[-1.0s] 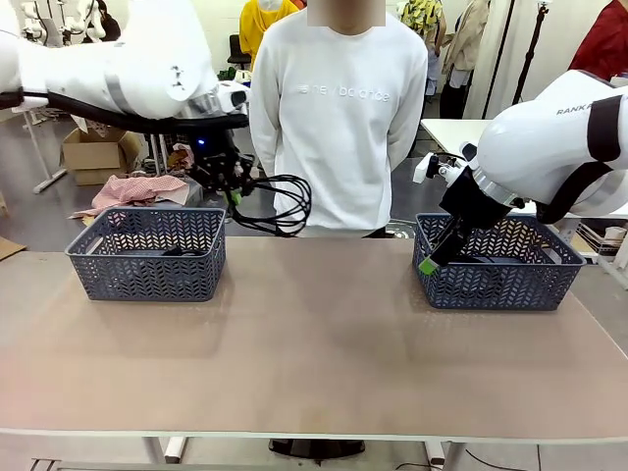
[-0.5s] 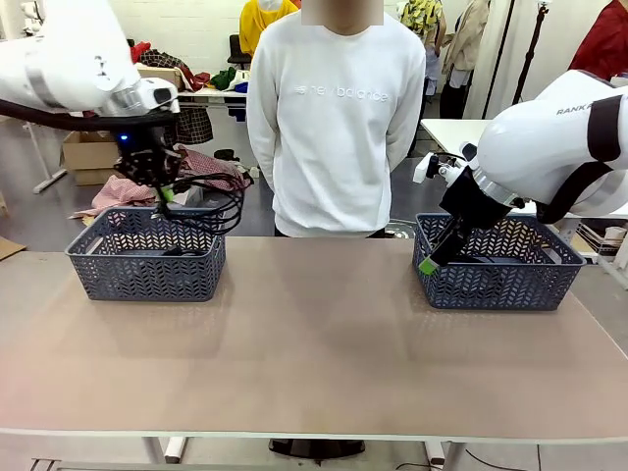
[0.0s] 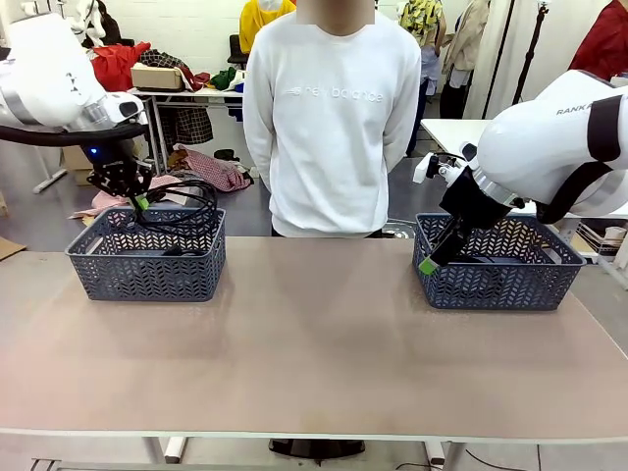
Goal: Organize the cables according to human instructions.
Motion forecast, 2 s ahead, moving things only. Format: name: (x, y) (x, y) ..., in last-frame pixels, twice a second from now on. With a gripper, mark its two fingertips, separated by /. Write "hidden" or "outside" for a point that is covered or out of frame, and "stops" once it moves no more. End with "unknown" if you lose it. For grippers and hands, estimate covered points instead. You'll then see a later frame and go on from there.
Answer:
coiled black cable: (176, 209) (177, 212) (173, 241) (171, 258) (171, 258)
robot's left gripper: (144, 207)/(139, 208) (147, 210)/(143, 210) (151, 210)/(134, 212) (156, 203)/(122, 207) (157, 201)/(119, 206)

